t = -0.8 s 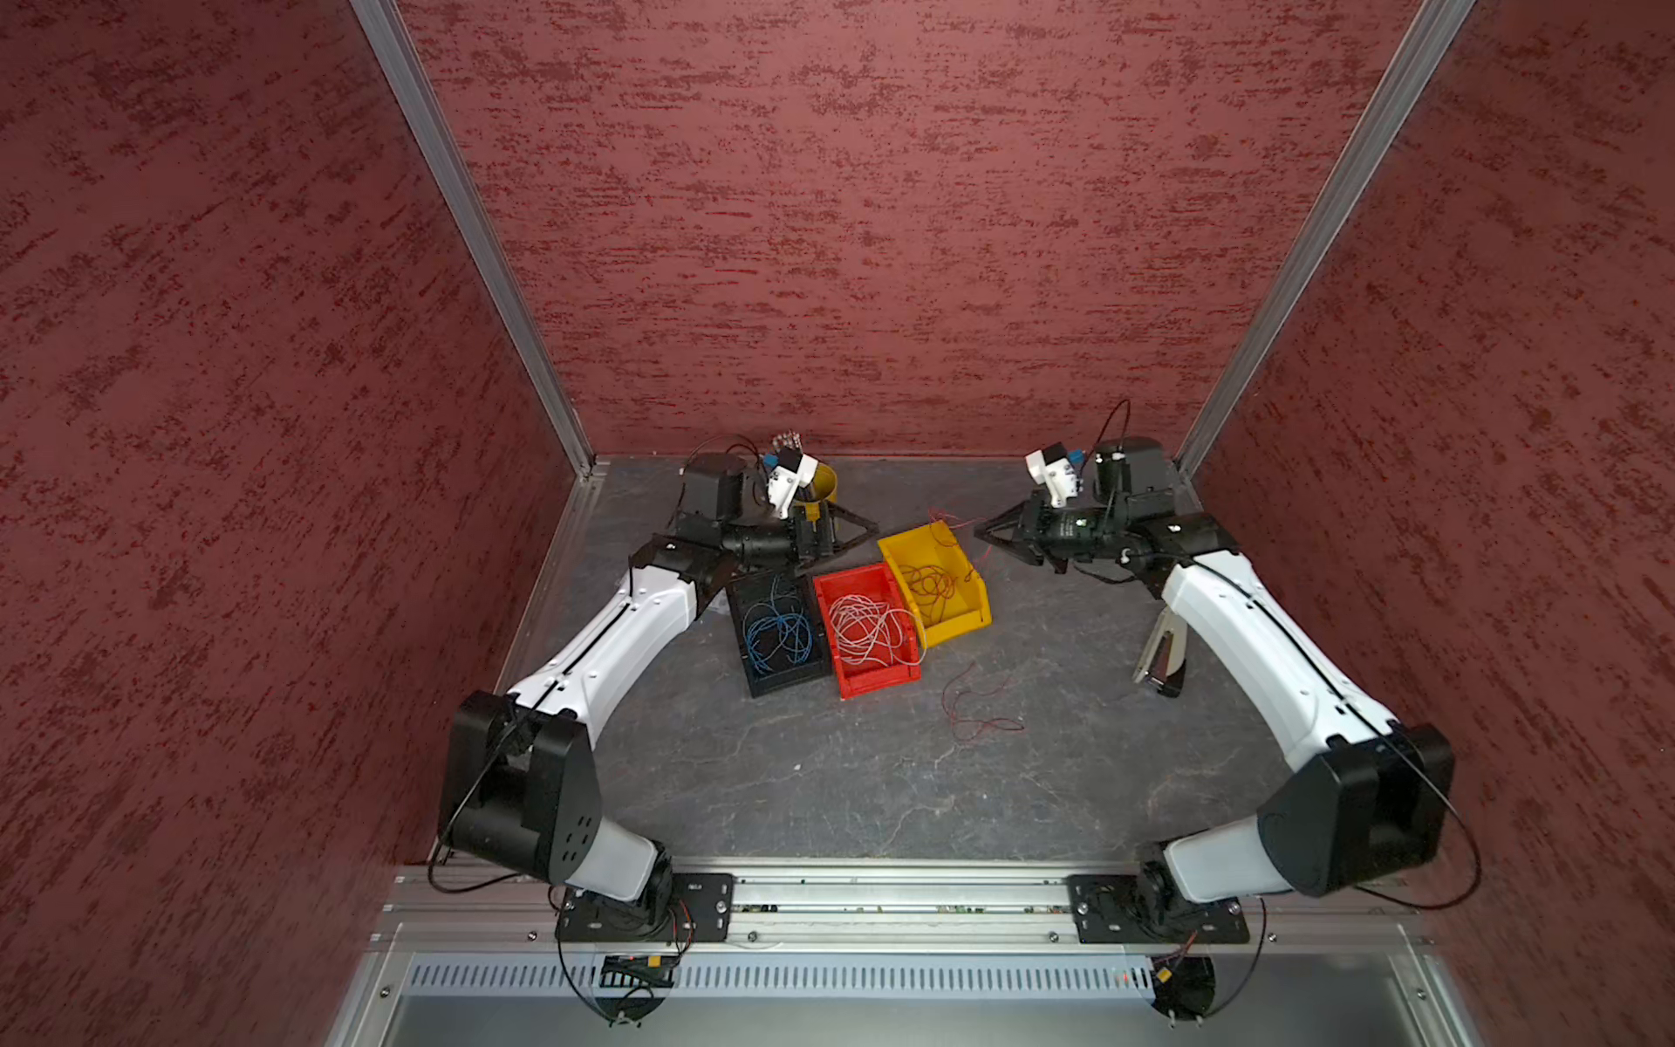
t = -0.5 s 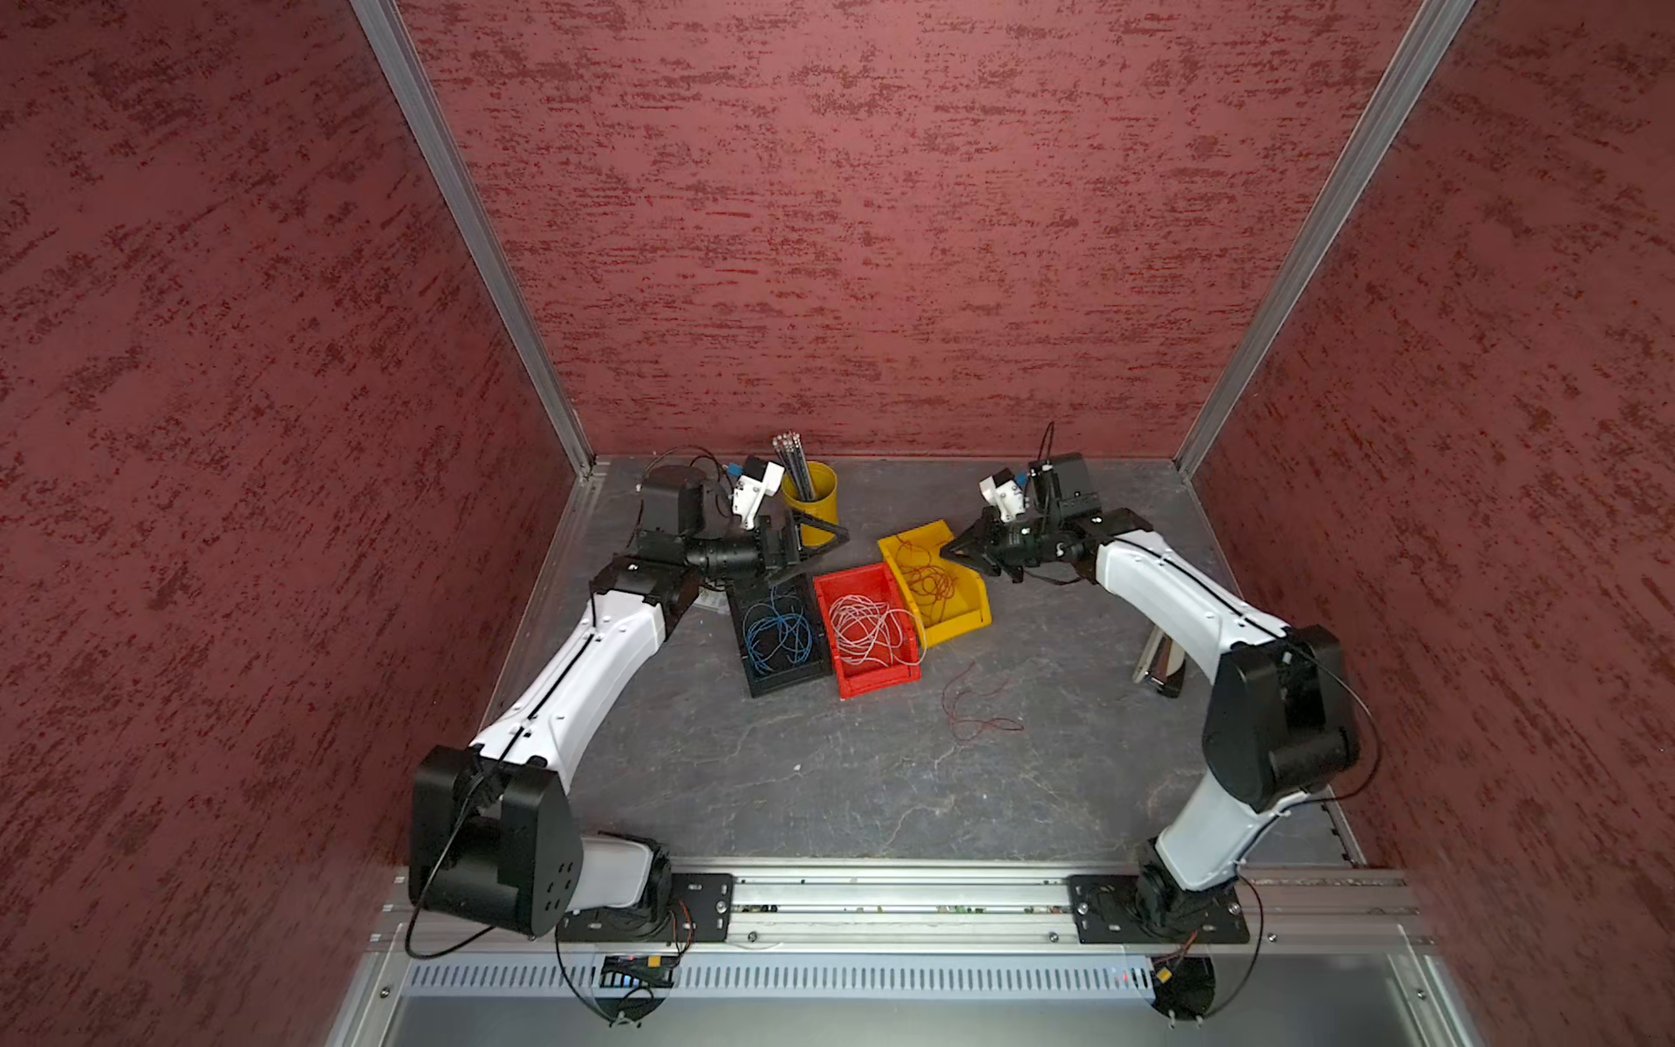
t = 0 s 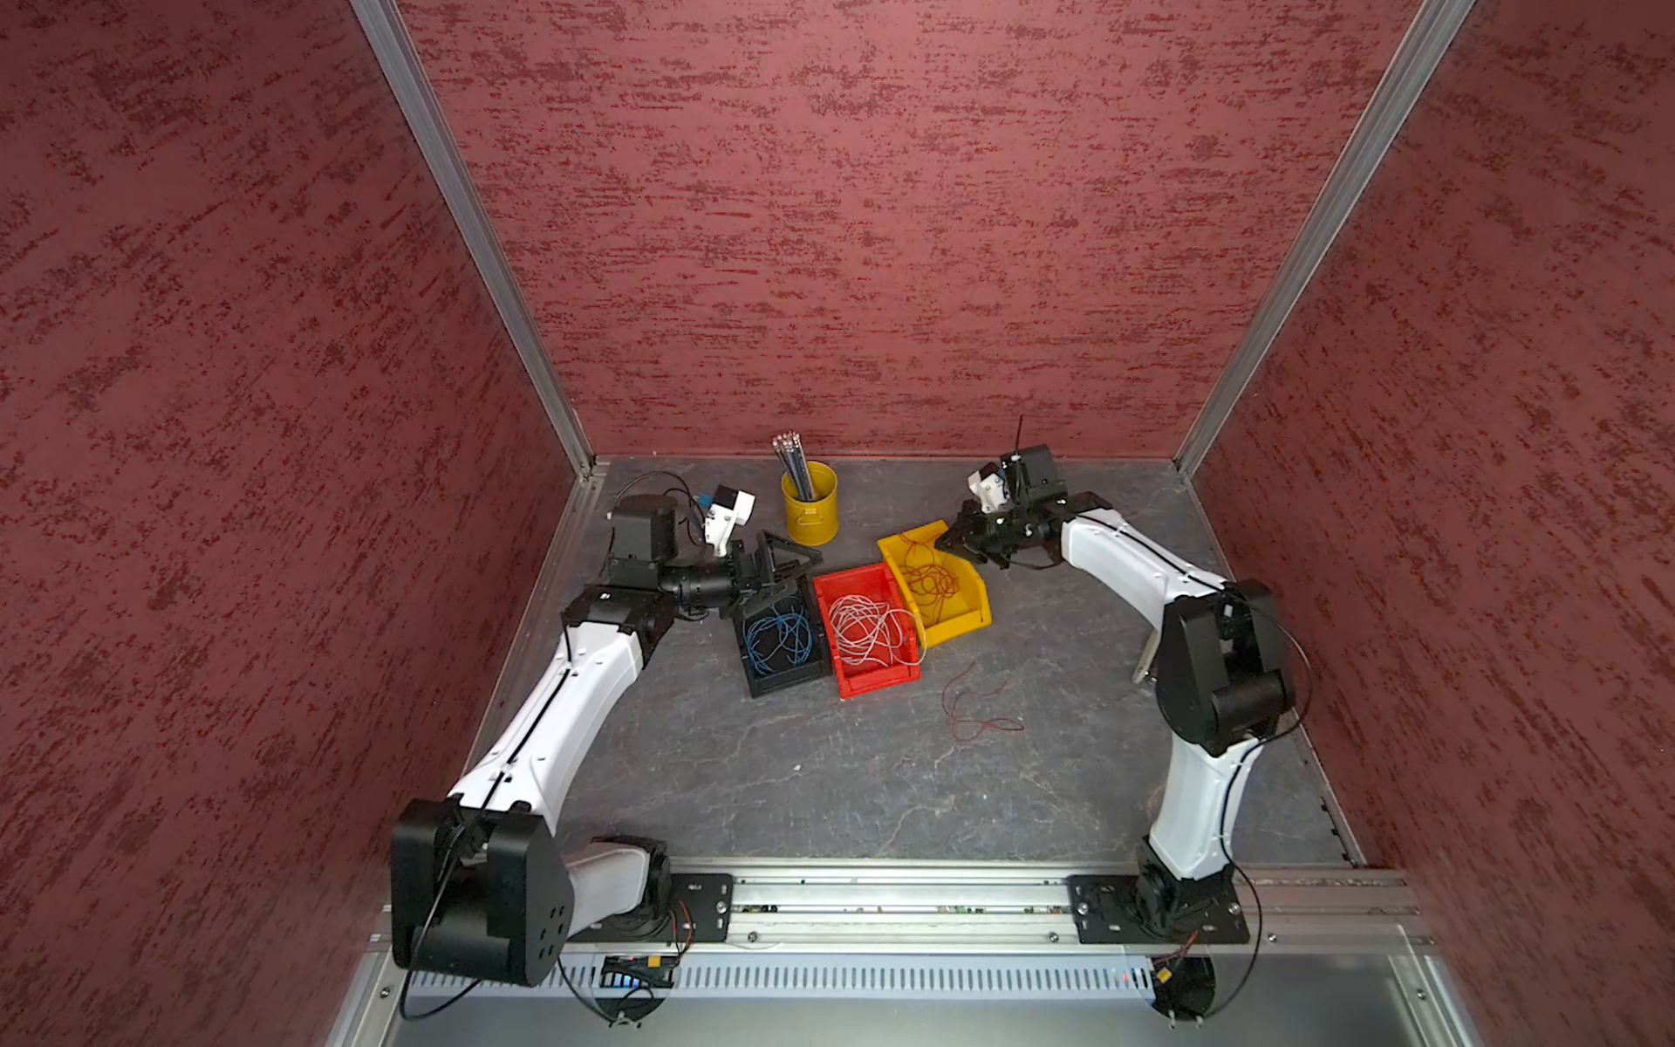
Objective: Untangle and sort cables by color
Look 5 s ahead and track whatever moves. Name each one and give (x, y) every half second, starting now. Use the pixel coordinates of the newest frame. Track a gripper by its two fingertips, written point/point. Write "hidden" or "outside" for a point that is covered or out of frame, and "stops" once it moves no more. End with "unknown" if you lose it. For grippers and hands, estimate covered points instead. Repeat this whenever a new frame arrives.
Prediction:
thin red cable: (979, 712) (979, 712) (979, 712) (979, 712) (979, 712) (977, 705) (976, 701) hidden hidden (934, 569) (932, 580)
robot's left gripper: (795, 584)/(819, 559) (790, 590)/(812, 564) (813, 613)/(843, 605) (831, 647)/(869, 645) (826, 645)/(863, 641) (824, 645)/(861, 639) (828, 640)/(863, 633) (828, 635)/(860, 629) (807, 633)/(840, 621) (793, 641)/(827, 626) (792, 641)/(826, 625)
robot's right gripper: (937, 543)/(938, 544) (945, 535)/(971, 546) (991, 629)/(1023, 638) (953, 714)/(982, 713) (935, 723)/(961, 719) (951, 716)/(953, 715) (988, 667)/(989, 666) (999, 526)/(1000, 526) (953, 511)/(954, 512) (923, 533)/(924, 533) (911, 541)/(912, 542)

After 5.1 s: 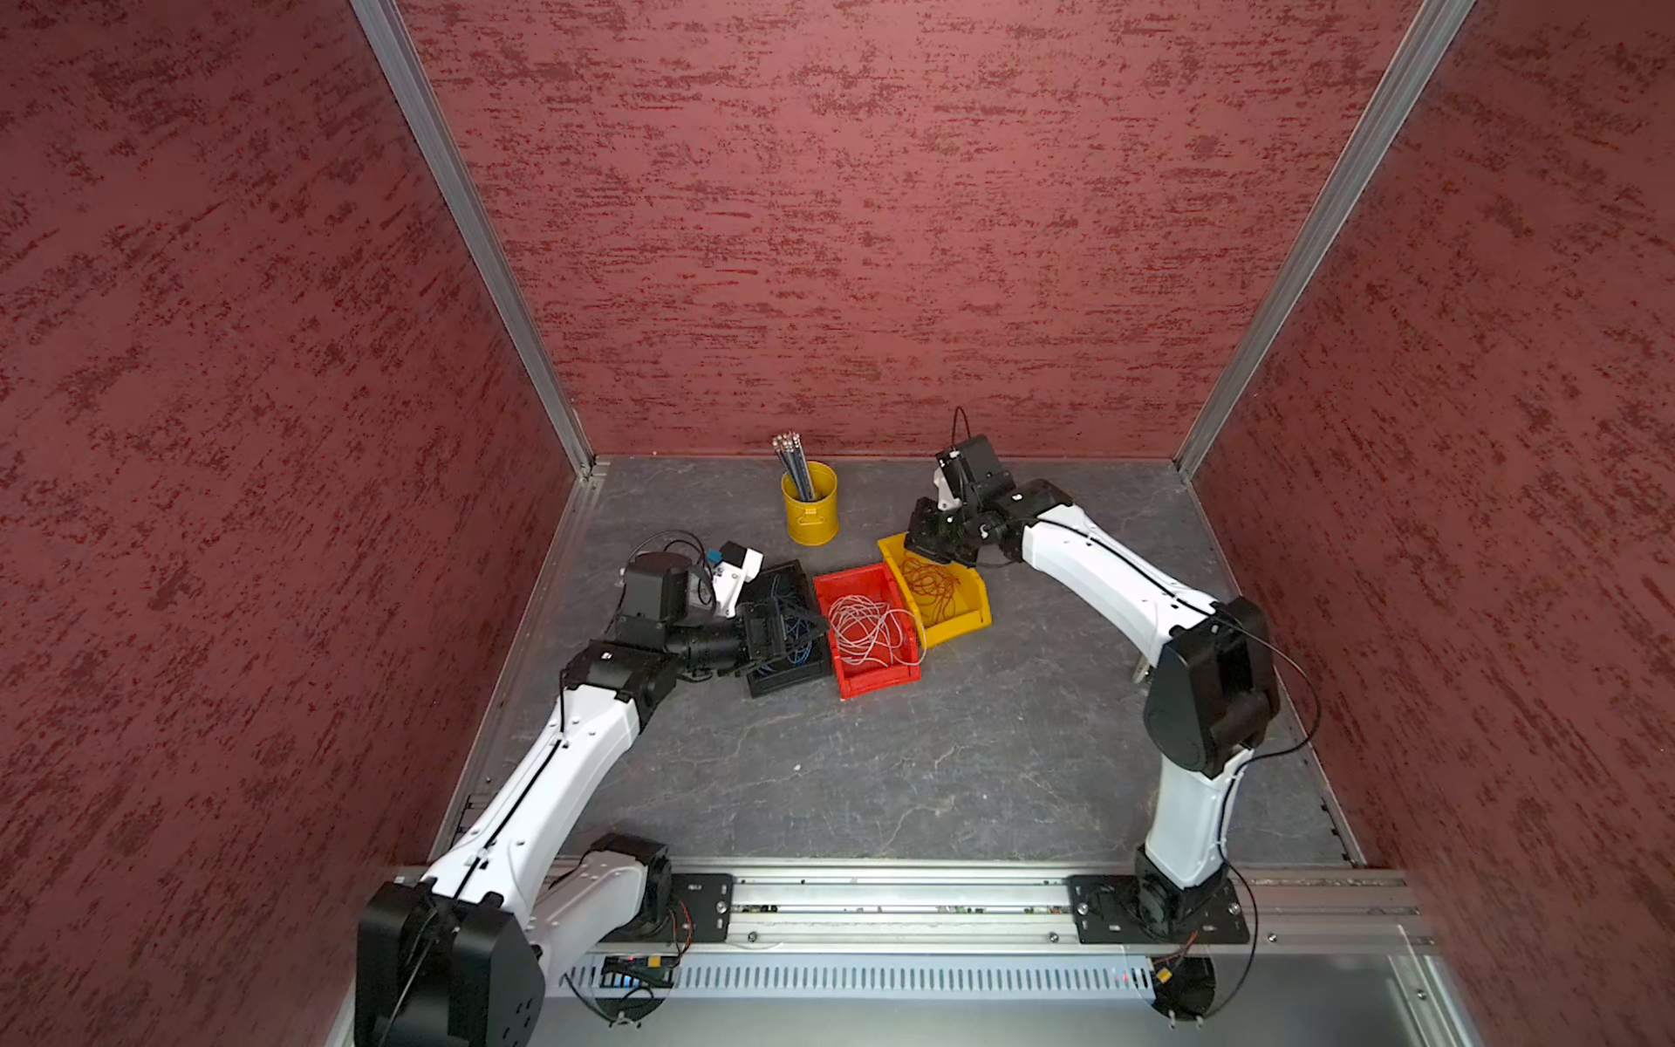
robot's left gripper: (792, 641)/(826, 625) (789, 642)/(823, 627) (788, 643)/(822, 628) (787, 643)/(821, 627) (782, 646)/(816, 629) (778, 638)/(814, 623) (716, 585)/(769, 578) (663, 608)/(725, 594) (638, 611)/(697, 593) (658, 598)/(714, 594) (668, 585)/(726, 588)
robot's right gripper: (910, 542)/(911, 543) (909, 574)/(910, 574) (902, 565)/(927, 574) (927, 559)/(928, 559) (925, 592)/(925, 592) (927, 557)/(936, 560) (1039, 508)/(1067, 522) (1060, 567)/(1099, 570) (1066, 571)/(1108, 572) (1063, 588)/(1108, 586) (1055, 589)/(1113, 587)

